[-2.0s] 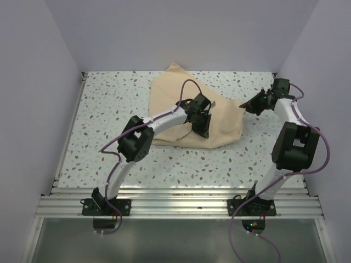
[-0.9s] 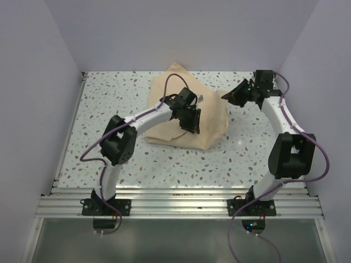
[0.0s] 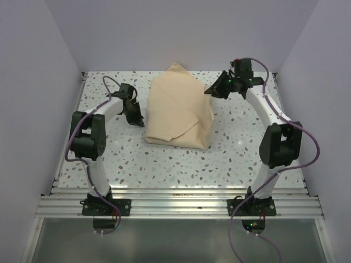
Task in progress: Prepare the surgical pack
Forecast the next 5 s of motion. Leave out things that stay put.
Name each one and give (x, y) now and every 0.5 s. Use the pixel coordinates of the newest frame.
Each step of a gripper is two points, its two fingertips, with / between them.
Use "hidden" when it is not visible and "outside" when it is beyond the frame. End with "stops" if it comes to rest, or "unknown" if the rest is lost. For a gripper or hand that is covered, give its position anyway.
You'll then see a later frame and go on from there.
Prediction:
robot's left gripper: (144, 125)/(144, 125) (153, 128)/(153, 128) (152, 129)/(153, 128) (139, 123)/(145, 120) (144, 114)/(151, 110) (146, 116)/(153, 112) (148, 118)/(154, 114) (148, 117)/(155, 113) (149, 118)/(156, 113) (149, 120)/(157, 116) (151, 123)/(154, 122)
robot's right gripper: (205, 93)/(206, 94) (163, 100)/(163, 100) (157, 113)/(158, 113) (149, 106)/(158, 109) (197, 95)/(203, 98) (194, 107)/(196, 108) (164, 114)/(164, 114) (152, 121)/(152, 121) (162, 114)/(162, 114) (203, 101)/(203, 101) (205, 120)/(205, 120)

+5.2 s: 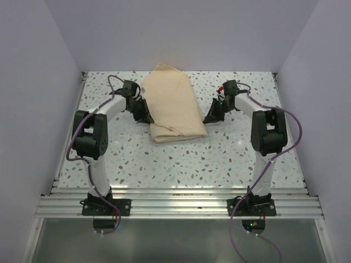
beige wrapping cloth: (173, 106) (172, 107) (170, 114) stops
robot's left gripper: (152, 123)/(153, 122) (152, 124)/(152, 124) (148, 132)/(148, 132) (145, 114)/(150, 113) (153, 118)/(153, 118) (151, 116)/(152, 115) (152, 109)/(153, 109) (147, 119)/(148, 119) (145, 108)/(148, 107) (146, 107)/(149, 105) (145, 99)/(147, 97)
robot's right gripper: (204, 123)/(204, 123) (200, 134)/(200, 134) (201, 134)/(201, 134) (187, 100)/(187, 100) (184, 112)/(184, 112) (184, 114)/(184, 114) (183, 102)/(183, 102) (190, 112)/(190, 112) (186, 99)/(186, 99) (182, 97)/(182, 97) (180, 89)/(181, 89)

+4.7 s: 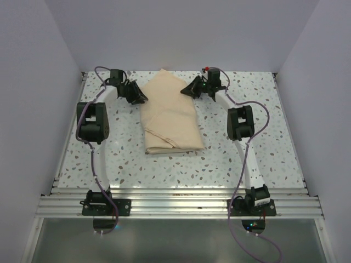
beige wrapping cloth: (169, 115) (169, 115) (169, 115) (169, 115) (169, 115) (170, 116) (172, 120) (173, 129) (175, 136) stops
robot's left gripper: (144, 101)/(147, 99) (145, 99)/(147, 97) (136, 91)/(140, 87) (136, 96)/(140, 91) (144, 92)/(145, 91) (146, 85)/(146, 85) (151, 101)/(151, 101) (148, 121)/(148, 121) (147, 138)/(148, 138) (145, 141)/(150, 139) (146, 146)/(150, 144)
robot's right gripper: (181, 92)/(181, 92) (181, 90)/(181, 90) (189, 81)/(191, 83) (183, 87)/(188, 91) (181, 90)/(182, 91) (181, 89)/(181, 89) (182, 93)/(183, 93) (189, 116)/(190, 117) (194, 132)/(194, 132) (191, 122)/(200, 126) (179, 104)/(188, 107)

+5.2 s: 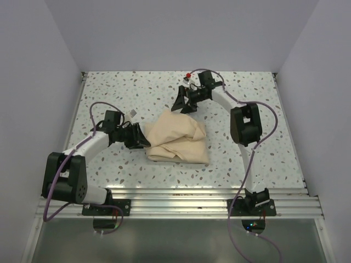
beige wrapping cloth: (177, 139) (177, 139) (176, 142) (176, 145) (177, 147) (179, 150) (179, 149) (179, 149) (179, 149) (177, 145) (173, 139)
robot's left gripper: (146, 146)/(150, 145) (146, 146)/(151, 145) (134, 133)/(141, 130) (134, 131)/(140, 128) (136, 130)/(143, 127) (155, 132)/(161, 130) (159, 143)/(164, 142) (154, 129)/(161, 128) (155, 124)/(164, 125) (157, 126)/(167, 129) (168, 134)/(180, 141)
robot's right gripper: (172, 110)/(180, 114) (166, 119)/(169, 121) (172, 126)/(172, 126) (179, 165)/(181, 165) (180, 173)/(187, 172) (189, 143)/(195, 144) (204, 165)/(206, 166) (207, 162)/(209, 163) (209, 180)/(210, 182) (201, 160)/(203, 162) (196, 127)/(203, 134)

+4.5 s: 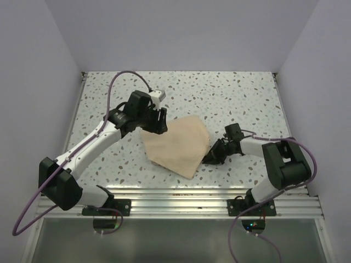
beige wrapping cloth: (177, 145) (173, 139) (169, 133) (168, 133) (167, 132) (164, 131) (163, 130) (161, 129) (159, 129) (158, 131) (157, 131)
robot's left gripper: (157, 126)/(167, 130) (168, 134)/(180, 141) (164, 138)/(174, 145) (166, 140)/(171, 144) (168, 141)/(168, 141) (169, 139)/(169, 139) stops
robot's right gripper: (201, 159)/(203, 161) (196, 127)/(203, 134) (206, 141)/(216, 148) (205, 141)/(215, 149) (193, 140)/(204, 147) (186, 135)/(189, 138) (176, 138)/(176, 138) (176, 135)/(176, 135) (174, 133)/(174, 133) (167, 135)/(167, 135) (183, 132)/(183, 132)

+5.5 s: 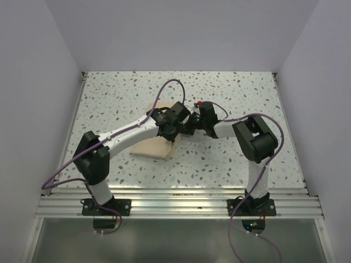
beige wrapping cloth: (157, 131) (157, 131) (157, 132) (157, 132) (159, 132) (160, 132) (160, 132) (161, 133) (163, 134) (167, 135) (171, 137)
robot's left gripper: (170, 137)/(170, 137) (170, 137)/(170, 137) (170, 140)/(170, 140) (170, 140)/(174, 143) (166, 128)/(171, 130) (174, 142)/(175, 142) (171, 143)/(174, 144) (172, 151)/(175, 152) (170, 154)/(173, 155) (162, 153)/(165, 153) (140, 157)/(140, 157)
robot's right gripper: (172, 129)/(172, 129) (180, 126)/(180, 126) (172, 127)/(172, 127) (177, 124)/(177, 124) (189, 108)/(190, 108) (181, 120)/(181, 120) (182, 117)/(182, 118) (179, 126)/(179, 126) (182, 129)/(182, 129) (185, 131)/(185, 132) (190, 141)/(191, 141)

